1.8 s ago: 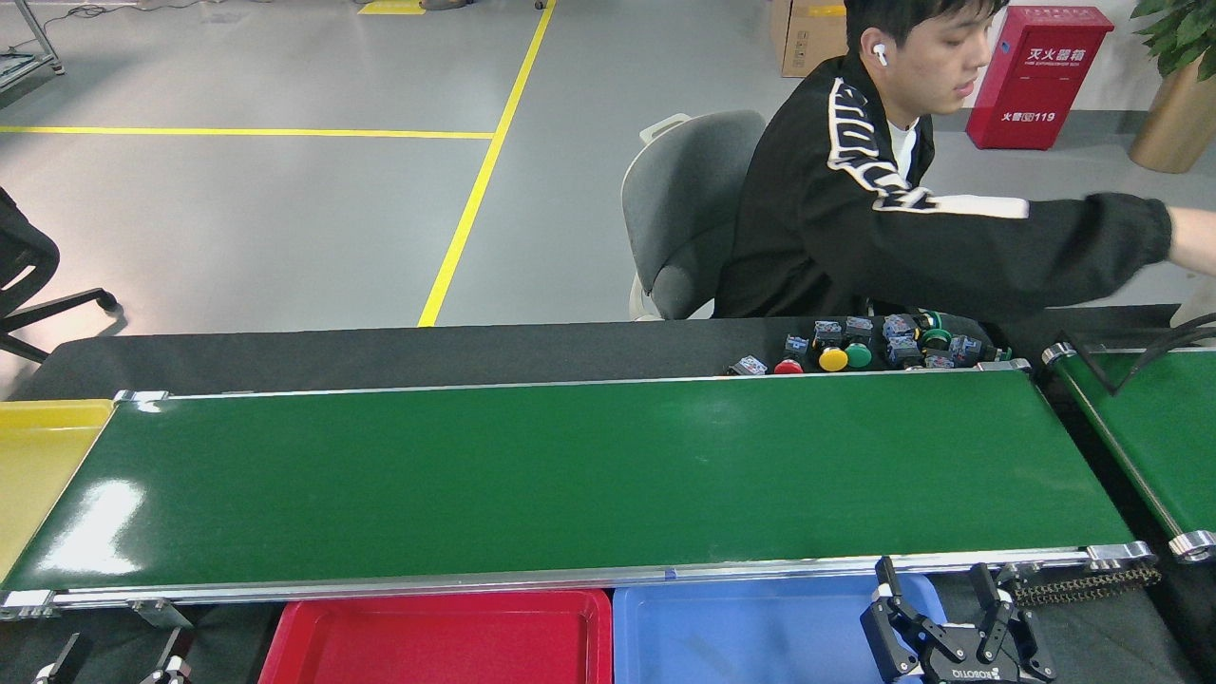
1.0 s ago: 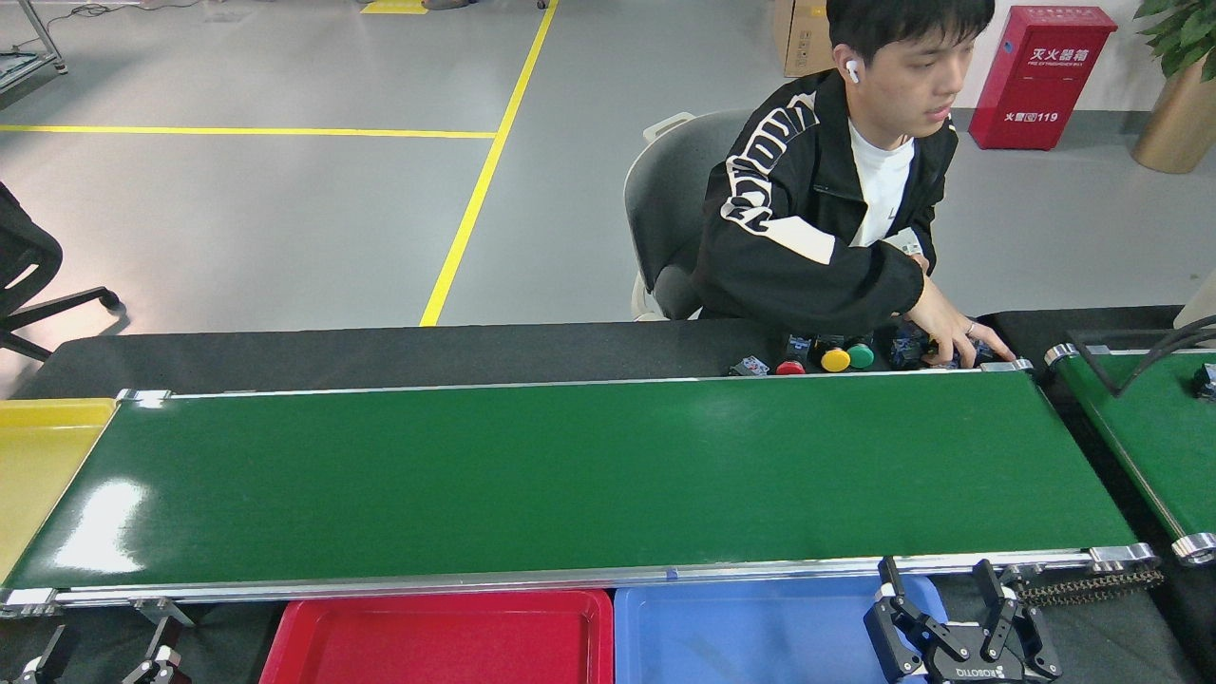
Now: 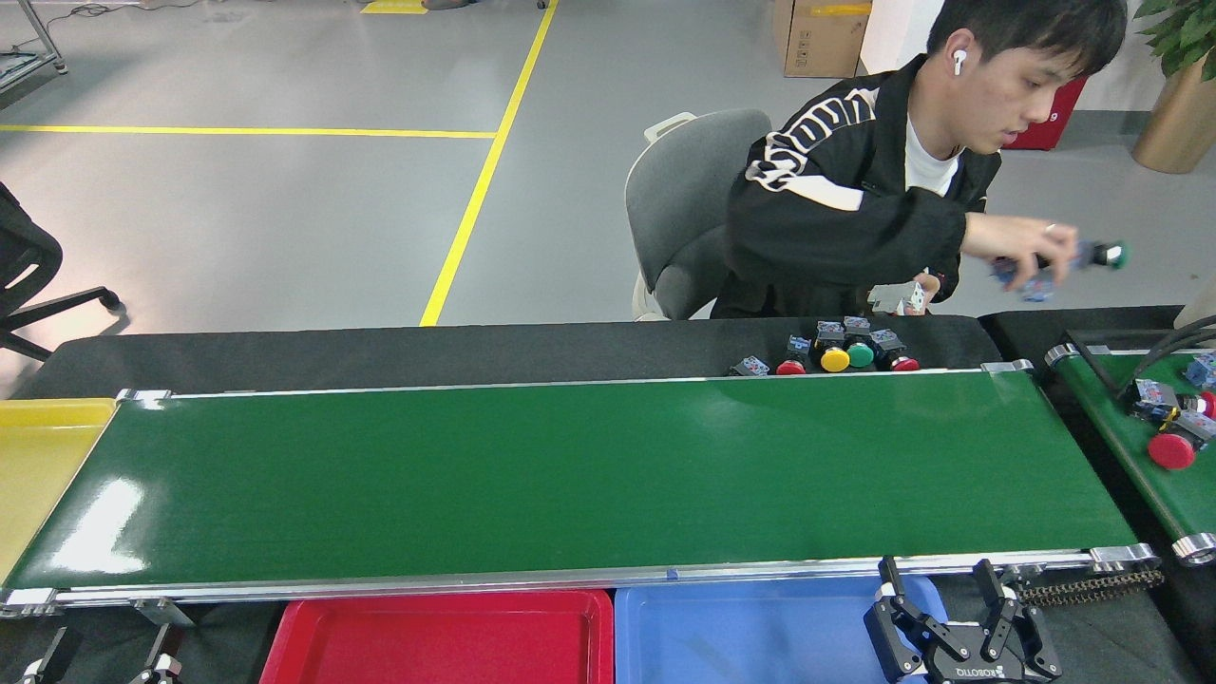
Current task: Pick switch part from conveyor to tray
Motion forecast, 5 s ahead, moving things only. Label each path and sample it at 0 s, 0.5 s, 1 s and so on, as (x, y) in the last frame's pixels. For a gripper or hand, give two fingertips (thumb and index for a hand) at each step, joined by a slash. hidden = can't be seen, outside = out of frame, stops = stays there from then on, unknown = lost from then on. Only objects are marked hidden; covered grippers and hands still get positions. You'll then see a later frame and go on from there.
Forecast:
red push-button switch: (1182, 441) (1135, 441) (1088, 489) (1049, 490) (1017, 490) (984, 488) (926, 480) (626, 595) (579, 621) (534, 663) (532, 663)
red push-button switch: (1170, 401) (1161, 419) (1100, 449) (1074, 464) (1032, 463) (990, 460) (943, 456) (906, 462) (870, 464) (824, 462) (786, 466)
green push-button switch: (1207, 369) (1176, 370) (1158, 383) (1146, 397) (1079, 408) (1011, 416) (949, 418) (913, 422) (880, 424) (834, 424) (799, 424)
green push-button switch: (1091, 255) hidden hidden (1212, 429) (1199, 440) (1168, 454) (1041, 489) (991, 492) (954, 496) (907, 494) (868, 496)
green push-button switch: (1036, 283) hidden (1212, 382) (1195, 380) (1168, 410) (1134, 436) (1093, 461) (1054, 481) (1018, 484) (970, 483) (934, 485)
green push-button switch: (1013, 270) hidden hidden hidden hidden (1142, 400) (1119, 424) (1065, 452) (1031, 458) (984, 456) (950, 458)
white circuit breaker: (916, 296) (948, 300) (1175, 219) hidden hidden hidden (1195, 398) (1164, 403) (1144, 415) (1096, 425) (1058, 443)
green push-button switch: (859, 344) (859, 344) (859, 344) (859, 344) (859, 344) (894, 330) (1129, 276) hidden (1211, 405) (1173, 412) (1136, 412)
yellow push-button switch: (830, 346) (830, 346) (830, 346) (830, 346) (832, 346) (862, 346) (979, 348) (981, 350) (1094, 286) (1175, 311) (1191, 414)
red push-button switch: (893, 352) (893, 352) (893, 352) (893, 352) (893, 352) (929, 337) (1182, 279) hidden hidden hidden (1208, 430)
white circuit breaker with red levers: (914, 304) (941, 304) (1119, 210) hidden hidden (936, 269) (916, 298) (925, 300) (920, 304) hidden (903, 283)
hand on the left: (1064, 253)/(1066, 277) outside (920, 236)/(950, 264) (800, 256)/(814, 283) (852, 302)/(869, 324) (928, 325)/(950, 340) (1161, 273)/(1198, 272) (1109, 294)/(1132, 300) (1087, 280)/(1106, 279) (1137, 305)/(1155, 326) (782, 325)/(775, 372)
hand on the right: (920, 277)/(923, 300) (945, 294)/(947, 309) (1125, 171)/(1145, 203) outside outside (938, 258)/(951, 279) (937, 293)/(934, 312) (948, 300)/(948, 315) (940, 302)/(942, 317) outside (899, 306)/(878, 300)
robot's right gripper: (981, 566)/(892, 563) (983, 566)/(894, 561) (1013, 541)/(924, 527) (1056, 527)/(968, 505) (1051, 510)/(966, 487) (1012, 472)/(973, 463) (959, 448)/(932, 448) (651, 561)/(610, 593) (645, 521)/(573, 564) (827, 454)/(746, 457) (937, 549)/(850, 548)

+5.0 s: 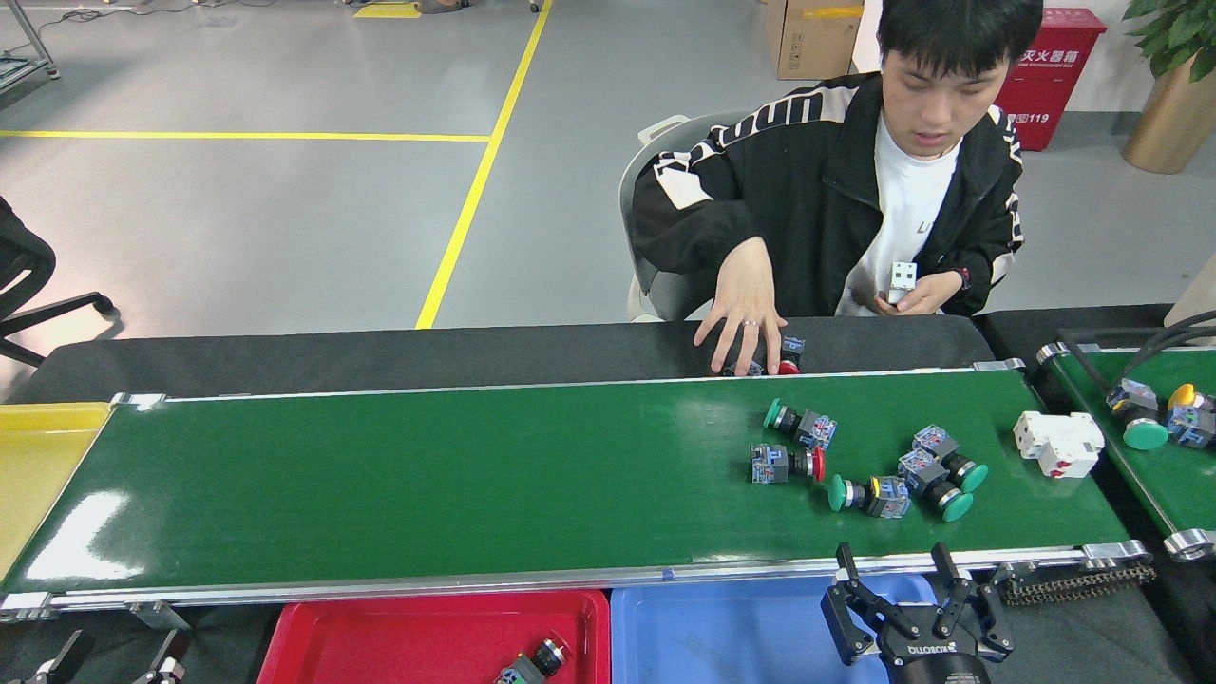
red push-button switch: (532, 663) (543, 661) (542, 661) (545, 659) (543, 660) (541, 661) (535, 662) (522, 663) (506, 664) (500, 664) (495, 664)
red push-button switch: (787, 466) (757, 467) (727, 456) (705, 443) (600, 571) (517, 673) hidden hidden hidden hidden hidden
green push-button switch: (800, 424) (774, 427) (740, 426) (705, 403) (664, 405) (624, 407) (578, 407) (521, 410) (453, 419) (409, 424) (385, 421)
green push-button switch: (868, 496) (841, 501) (829, 489) (792, 484) (749, 483) (707, 483) (658, 484) (598, 485) (530, 491) (485, 495) (440, 504)
green push-button switch: (935, 484) (905, 490) (869, 490) (832, 494) (789, 493) (747, 492) (698, 492) (638, 493) (570, 498) (523, 501) (478, 508)
green push-button switch: (950, 458) (922, 466) (886, 466) (851, 467) (809, 466) (768, 466) (721, 466) (661, 466) (593, 468) (549, 471) (505, 475)
white circuit breaker: (1058, 443) (1038, 454) (1002, 456) (971, 460) (925, 458) (882, 457) (835, 455) (775, 451) (707, 449) (668, 445) (617, 415)
green push-button switch: (1136, 412) (1112, 417) (1058, 433) (1028, 439) (983, 437) (941, 436) (894, 434) (835, 428) (766, 424) (723, 424) (681, 428)
yellow push-button switch: (1191, 414) (1187, 417) (1162, 433) (1095, 463) (1048, 463) (1004, 462) (955, 459) (893, 452) (822, 444) (777, 445) (733, 447)
red push-button switch: (1208, 429) (1182, 455) (1123, 491) (1085, 556) (1036, 554) (989, 552) (937, 546) (872, 537) (803, 532) (753, 530) (707, 533)
red push-button switch: (788, 357) (866, 361) (1128, 284) hidden hidden (1130, 461) (1019, 458) (947, 445) (876, 436) (831, 435) (786, 437)
red push-button switch: (745, 369) (836, 357) (1124, 261) hidden hidden (1170, 416) (1143, 422) (1070, 434) (980, 433) (934, 431) (890, 431)
white circuit breaker with red levers: (903, 283) (935, 279) hidden (1205, 256) hidden hidden hidden (1146, 405) (1067, 393) (997, 409) (939, 419)
hand on the left: (781, 325)/(773, 372) (860, 348)/(868, 372) (1126, 270)/(1156, 275) (1134, 272)/(1165, 304) (966, 297)/(990, 317) (832, 317)/(851, 327) outside outside outside outside outside
hand on the right: (899, 306)/(878, 300) (939, 310)/(910, 298) outside (1195, 243)/(1214, 253) (1002, 116)/(1010, 112) (826, 15)/(822, 0) (750, 13)/(740, 0) (724, 17)/(714, 0) (700, 25)/(698, 0) (761, 181)/(773, 181) (786, 267)/(803, 285)
robot's left gripper: (94, 638)/(182, 638) (101, 638)/(188, 638) (111, 636)/(197, 637) (114, 619)/(200, 621) (108, 624)/(194, 625) (108, 633)/(194, 634) (168, 590)/(246, 607) (353, 460)/(420, 491) (396, 459)/(462, 485) (372, 416)/(439, 433) (372, 421)/(423, 431)
robot's right gripper: (937, 549)/(850, 549) (794, 491)/(716, 495) (780, 457)/(706, 457) (709, 436)/(700, 437) (647, 467)/(636, 471) (554, 641)/outside (790, 482)/(712, 492) (858, 536)/(777, 540) (735, 479)/(659, 486) (711, 446)/(646, 456) (639, 445)/(628, 448)

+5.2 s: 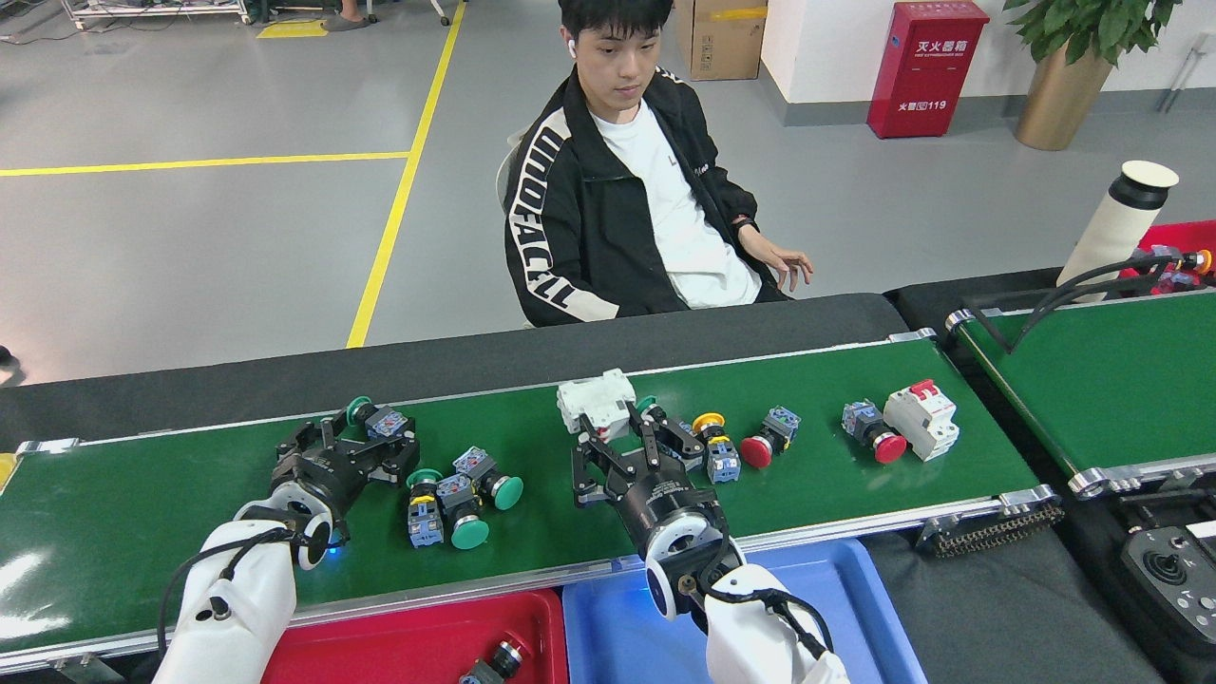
red push-button switch: (492, 665) (492, 667) (516, 665) (526, 663) stops
green push-button switch: (378, 420) (285, 481) (360, 652) (393, 669) (406, 670) (408, 669) (412, 665) (411, 667) (406, 668) (412, 665) (403, 670)
green push-button switch: (424, 507) (379, 522) (365, 517) (341, 514) (309, 510) (269, 511) (219, 478) (195, 470) (168, 469) (160, 561) (288, 609)
green push-button switch: (462, 511) (419, 518) (405, 517) (380, 514) (349, 512) (307, 513) (257, 471) (230, 460) (203, 461) (198, 559) (322, 617)
green push-button switch: (488, 477) (447, 484) (437, 483) (414, 481) (383, 479) (345, 481) (299, 463) (273, 458) (261, 453) (241, 448) (197, 456)
white circuit breaker: (597, 403) (764, 450) (880, 633) (890, 664) stops
green push-button switch: (665, 429) (627, 433) (620, 439) (598, 442) (571, 444) (535, 446) (494, 445) (453, 448) (408, 451) (376, 450) (332, 456)
yellow push-button switch: (716, 447) (680, 454) (673, 463) (650, 467) (620, 470) (581, 471) (539, 471) (495, 473) (450, 477) (416, 477) (373, 482)
red push-button switch: (692, 534) (647, 541) (629, 553) (602, 554) (565, 555) (522, 557) (477, 553) (429, 556) (380, 561) (340, 560) (290, 569)
red push-button switch: (769, 437) (735, 444) (730, 456) (708, 459) (680, 463) (642, 465) (600, 464) (557, 465) (512, 468) (479, 469) (436, 475)
red push-button switch: (874, 429) (842, 435) (840, 454) (819, 462) (790, 468) (750, 471) (709, 459) (662, 449) (554, 611) (526, 663) (517, 668)
white circuit breaker with red levers: (921, 418) (889, 423) (891, 446) (871, 454) (843, 460) (805, 464) (781, 441) (731, 435) (687, 438) (656, 441) (615, 444)
hand on the right: (779, 270)/(796, 289) (777, 270)/(794, 289) (818, 279)/(835, 296) (834, 284)/(851, 299) (845, 289)/(860, 304) stops
robot's left gripper: (378, 417)/(393, 420) (288, 465)/(301, 468) (356, 641)/(384, 673) (274, 617)/(347, 658) (95, 671)/(190, 667) (196, 561)/(281, 565) (182, 502)/(260, 501) (191, 479)/(257, 478) (224, 470)/(229, 470) (183, 577)/(187, 578) (317, 634)/(324, 640)
robot's right gripper: (616, 415)/(605, 419) (784, 449)/(769, 459) (936, 622)/(892, 665) (936, 539)/(883, 567) (935, 559)/(865, 560) (770, 490)/(698, 499) (760, 449)/(695, 453) (664, 447)/(662, 448) (585, 581)/(521, 653) (685, 478)/(612, 515) (951, 512)/(867, 506)

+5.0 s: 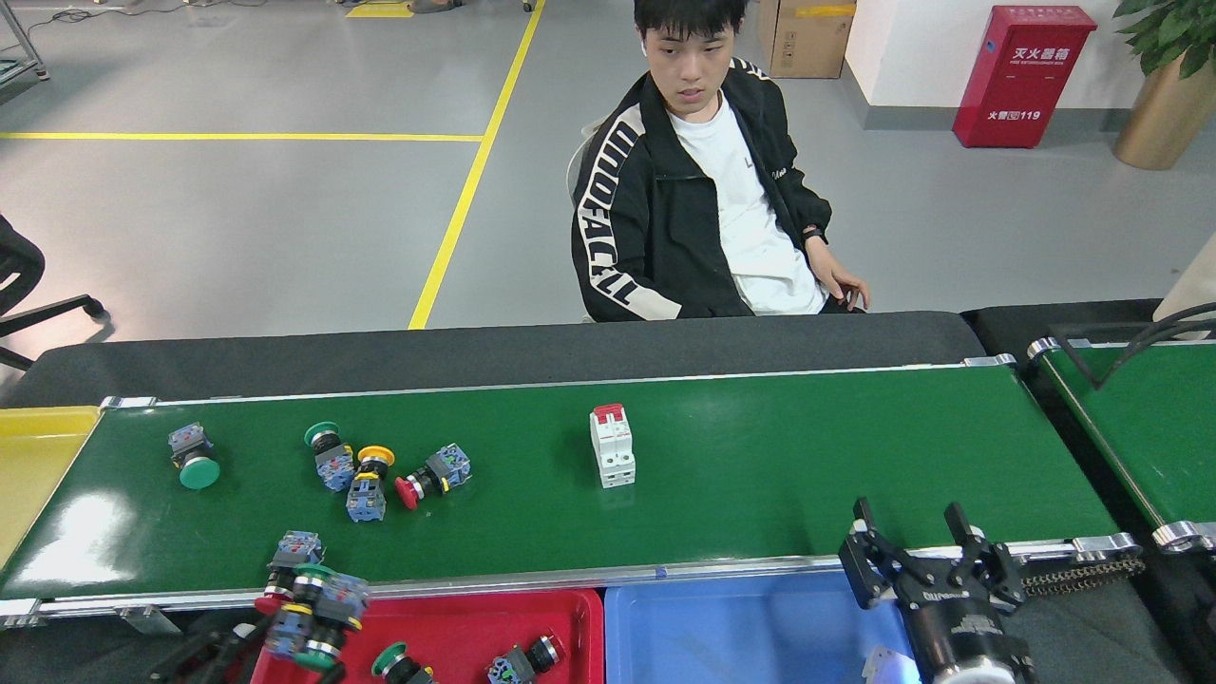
green push-button switch: (403, 671) (403, 673) (403, 673) (401, 673) (395, 676) (396, 676) (397, 676) (398, 676) (399, 675) (399, 674) (378, 680)
green push-button switch: (296, 612) (364, 639) (334, 655) (332, 655) (325, 659) (326, 659) (329, 657) (328, 657) (327, 656) (327, 655) (304, 666)
green push-button switch: (331, 621) (425, 655) (475, 648) (473, 648) (465, 650) (467, 650) (469, 650) (470, 649) (471, 648) (471, 648) (452, 653)
green push-button switch: (194, 456) (145, 462) (106, 462) (61, 467) (2, 507) (2, 510) (2, 513) (2, 513) hidden hidden hidden
green push-button switch: (329, 456) (282, 460) (241, 462) (200, 467) (149, 475) (112, 477) (73, 478) (38, 484) (9, 497) (8, 494) hidden
yellow push-button switch: (371, 483) (320, 488) (279, 490) (236, 494) (182, 503) (143, 504) (104, 506) (65, 508) (26, 509) (6, 518) hidden
red push-button switch: (287, 570) (234, 578) (189, 583) (143, 585) (92, 591) (137, 606) (247, 643) (360, 654) (368, 637) (369, 637) (346, 651)
red push-button switch: (433, 475) (385, 481) (344, 483) (302, 486) (250, 492) (211, 495) (172, 497) (133, 500) (95, 502) (53, 503) hidden
white circuit breaker with red levers: (612, 445) (565, 448) (524, 450) (483, 454) (432, 458) (394, 461) (355, 463) (316, 466) (279, 467) (236, 469) (157, 491)
hand on the right: (838, 293)/(855, 308) (834, 293)/(851, 306) (834, 293)/(851, 306) (830, 293)/(847, 306) (819, 289)/(838, 302) (820, 289)/(839, 302) (801, 202)/(817, 200) (766, 71)/(779, 40) (766, 102)/(792, 62) (833, 290)/(851, 297) (810, 301)/(827, 312)
robot's left gripper: (329, 641)/(337, 648) (285, 626)/(354, 679) (137, 668)/(224, 682) (85, 587)/(173, 588) (120, 577)/(126, 577) (124, 573)/(128, 573) (321, 639)/(326, 643) (328, 638)/outside (120, 651)/(209, 668) (127, 617)/(217, 622) (91, 552)/(179, 543)
robot's right gripper: (956, 519)/(872, 514) (973, 527)/(890, 524) (973, 527)/(890, 524) (972, 526)/(889, 524) (954, 524)/(872, 524) (954, 524)/(872, 524) (953, 524)/(871, 524) (953, 524)/(871, 524) (953, 524)/(871, 524) (979, 522)/(896, 518) (1031, 521)/(946, 508)

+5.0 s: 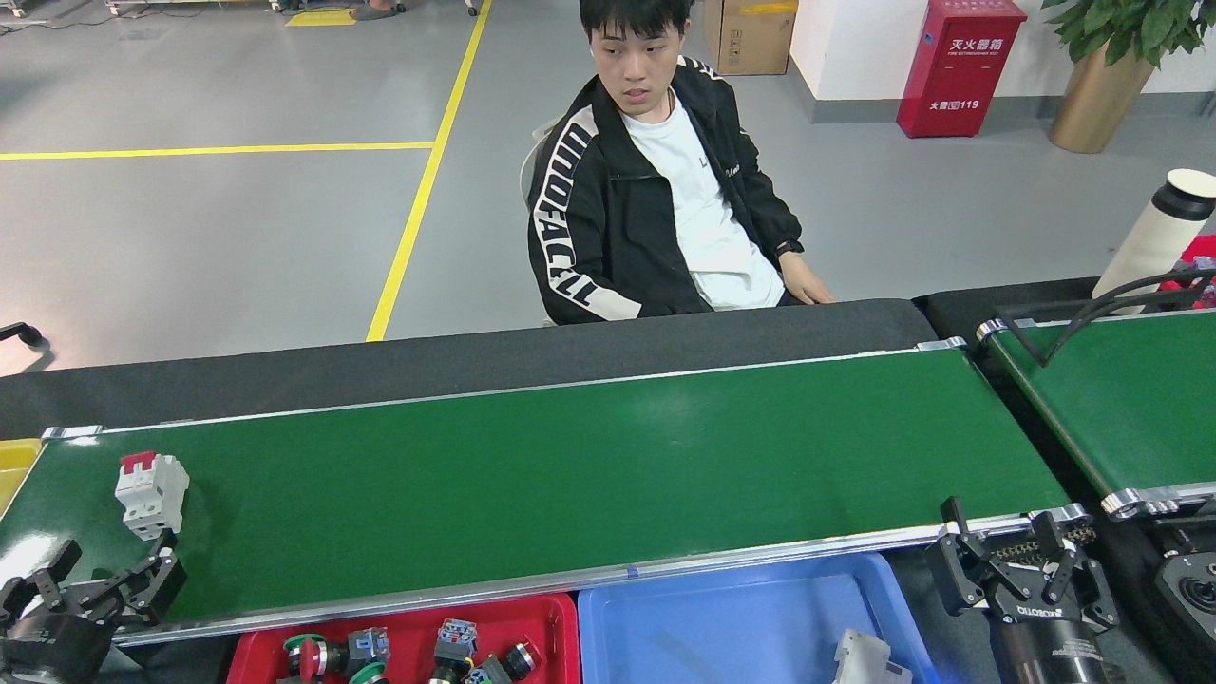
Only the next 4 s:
green push-button switch: (376, 680) (366, 682) (370, 681) (378, 680) hidden (386, 678) (388, 677) (395, 674) (402, 672)
green push-button switch: (302, 667) (292, 673) (296, 670) (310, 662) (316, 659) (312, 661) (315, 660) (322, 656) (330, 653)
green push-button switch: (450, 654) (442, 657) (446, 656) (458, 652) (462, 650) (460, 650) (462, 649) (468, 648) (475, 646)
red push-button switch: (344, 652) (334, 657) (338, 654) (353, 645) (359, 642) (355, 644) (358, 643) (366, 639) (373, 636)
white circuit breaker with red levers: (152, 492) (99, 502) (111, 524) (308, 577) (509, 604) hidden hidden hidden hidden
hand on the left: outside outside outside outside (704, 284)/(718, 295) (478, 269)/(449, 281) (127, 314)/(45, 320) (75, 352)/(26, 362) (23, 391)/(7, 403)
hand on the right: (808, 300)/(825, 312) (793, 296)/(810, 308) (783, 301)/(799, 311) (771, 308)/(787, 317) outside outside outside outside outside
robot's left gripper: (85, 550)/(173, 541) (70, 510)/(122, 500) (113, 509)/(116, 509) (298, 566)/(301, 568) (635, 654)/(638, 661) (726, 680)/outside (366, 500)/(434, 552) (144, 599)/(238, 605) (118, 631)/(212, 621)
robot's right gripper: (1037, 520)/(952, 506) (1055, 527)/(969, 510) (1057, 527)/(971, 510) (981, 505)/(901, 501) (924, 480)/(847, 482) (903, 471)/(827, 476) (903, 472)/(827, 476) (905, 473)/(828, 476) (964, 532)/(882, 535)

